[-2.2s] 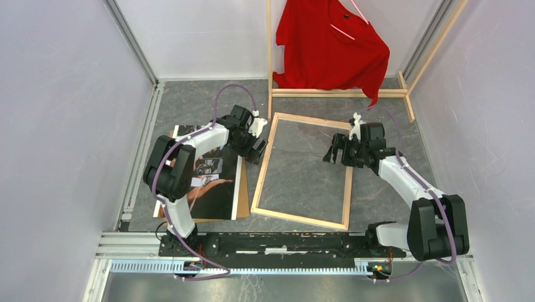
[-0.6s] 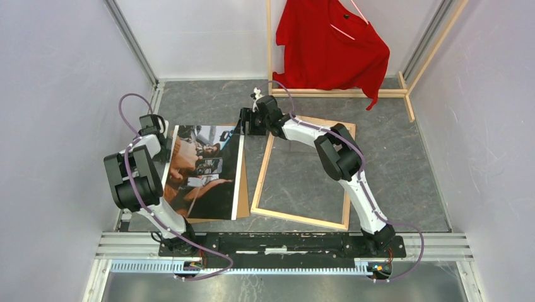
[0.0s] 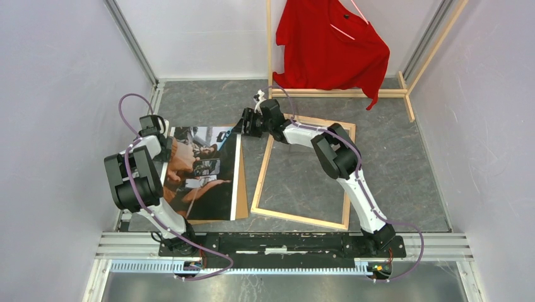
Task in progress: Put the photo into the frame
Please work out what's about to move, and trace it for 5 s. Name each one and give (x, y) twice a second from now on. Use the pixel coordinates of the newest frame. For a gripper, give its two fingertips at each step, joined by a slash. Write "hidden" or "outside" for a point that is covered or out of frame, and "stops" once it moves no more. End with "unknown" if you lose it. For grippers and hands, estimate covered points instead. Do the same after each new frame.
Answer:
printed photo with white back: (200, 171) (198, 172) (198, 172) (210, 167) (259, 145) (336, 125) (371, 139) (353, 168) (333, 181) (323, 181) (318, 180)
robot's left gripper: (143, 159)/(161, 161) (143, 158)/(162, 160) (144, 157)/(162, 160) (147, 156)/(167, 159) (146, 150)/(167, 153) (150, 148)/(171, 151) (152, 146)/(173, 149) (156, 145)/(177, 149) (158, 144)/(179, 148) (161, 146)/(182, 150) (161, 148)/(182, 152)
robot's right gripper: (233, 131)/(242, 133) (229, 133)/(238, 134) (226, 135)/(233, 135) (227, 135)/(227, 135) (266, 96)/(266, 96) (384, 87)/(384, 87) (345, 120)/(345, 120) (315, 154)/(315, 154) (294, 144)/(294, 144) (281, 129)/(288, 134) (271, 134)/(292, 133)

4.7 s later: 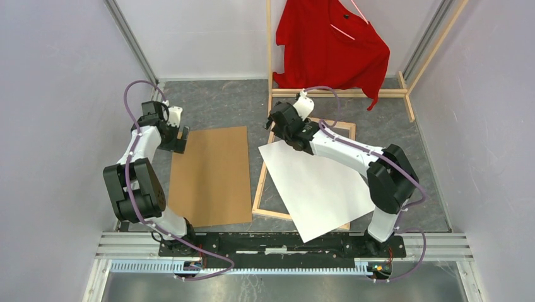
printed photo with white back: (318, 180) (318, 180) (318, 180) (318, 180) (315, 181) (308, 183) (302, 184) (296, 185) (291, 183) stops
robot's left gripper: (161, 147)/(182, 151) (161, 148)/(182, 153) (163, 148)/(184, 153) (167, 147)/(187, 153) (168, 147)/(189, 153) (168, 147)/(189, 153) (168, 147)/(188, 153) (189, 143)/(208, 152) (223, 146)/(238, 158) (235, 141)/(250, 154) (236, 142)/(251, 155)
robot's right gripper: (270, 121)/(288, 131) (270, 165)/(289, 157) (326, 156)/(348, 156) (347, 167)/(366, 175) (345, 174)/(359, 181) (346, 181)/(354, 185) (341, 185)/(347, 188) (335, 194)/(338, 197) (330, 194)/(333, 197) (328, 195)/(331, 199) (322, 195)/(326, 200)

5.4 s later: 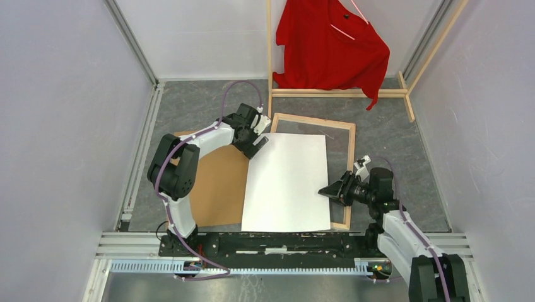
printed photo with white back: (287, 181) (293, 175) (300, 170) (304, 166) stops
robot's left gripper: (237, 141)/(251, 154) (235, 128)/(250, 141) (226, 124)/(243, 136) (225, 128)/(242, 140) (225, 129)/(242, 141) (222, 128)/(239, 139) (192, 125)/(212, 132) (146, 152)/(167, 158) (131, 170)/(153, 174) (145, 169)/(166, 173) (156, 163)/(170, 165)
robot's right gripper: (319, 191)/(321, 194) (324, 183)/(324, 183) (333, 179)/(333, 179) (337, 178)/(337, 178) (337, 178)/(337, 178) (332, 173)/(349, 180) (307, 146)/(326, 147) (236, 152)/(256, 147) (236, 167)/(256, 163) (236, 173)/(255, 170) (228, 172)/(247, 172)

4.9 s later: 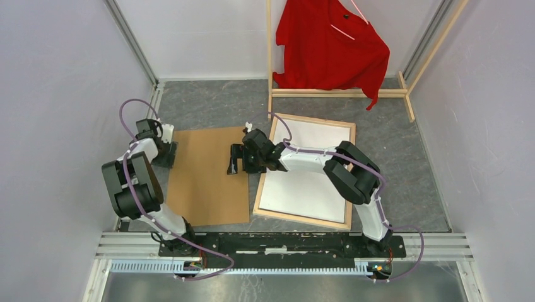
brown backing board: (208, 175) (204, 174) (203, 174) (205, 171) (223, 169) (234, 172) stops
robot's left gripper: (153, 164)/(170, 167) (167, 159)/(169, 159) (169, 158)/(169, 158) (173, 156)/(173, 156) (193, 152)/(193, 152) (202, 154)/(202, 154) stops
robot's right gripper: (229, 172)/(248, 172) (224, 174)/(241, 177) (222, 173)/(239, 177) (223, 163)/(238, 168) (245, 162)/(259, 169) (259, 164)/(273, 171) (266, 169)/(281, 173) (268, 175)/(280, 178) (266, 177)/(276, 180) (265, 177)/(272, 180) (259, 176)/(266, 180)

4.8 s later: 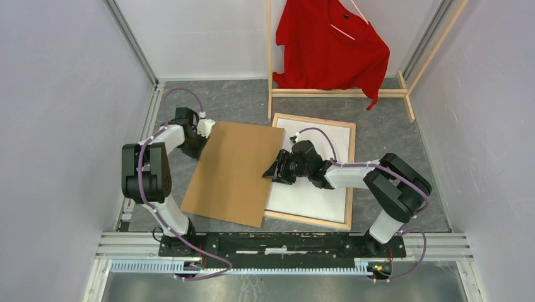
brown backing board: (235, 172) (229, 169) (227, 165) (234, 164) (237, 160) (220, 141) (203, 123) (197, 128) (198, 133) (203, 145) (207, 156)
robot's left gripper: (200, 160)/(200, 160) (198, 153)/(198, 153) (196, 150)/(196, 150) (209, 157)/(209, 157) (201, 146)/(213, 156) (195, 127)/(206, 155) (190, 153)/(196, 179) (188, 142)/(192, 150) (188, 127)/(192, 136) (197, 135)/(199, 147) (197, 140)/(199, 152)
robot's right gripper: (263, 175)/(270, 179) (256, 179)/(260, 181) (248, 168)/(255, 173) (244, 148)/(247, 152) (260, 159)/(260, 159) (239, 120)/(239, 120) (232, 119)/(232, 119) (230, 128)/(231, 130) (258, 133)/(273, 126) (263, 163)/(264, 137) (251, 171)/(250, 147)

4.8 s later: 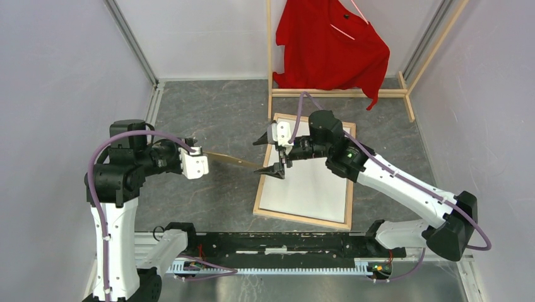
brown backing board: (207, 156) (207, 154) (212, 135) (245, 130) (289, 137) (308, 160) (309, 168) (309, 168) (308, 166) stops
robot's left gripper: (197, 140)/(199, 152) (197, 139)/(199, 150) (185, 95)/(204, 124) (154, 47)/(188, 68) (179, 89)/(204, 102) (218, 130)/(234, 143) (232, 134)/(245, 148) (240, 141)/(251, 154) (254, 151)/(259, 160) (258, 155)/(262, 161) (259, 157)/(263, 163)
robot's right gripper: (255, 171)/(253, 145) (247, 162)/(247, 158) (242, 138)/(242, 138) (255, 110)/(255, 110) (319, 122)/(319, 122) (340, 145)/(340, 145) (341, 152)/(341, 152) (341, 152)/(341, 152) (340, 147)/(340, 147) stops

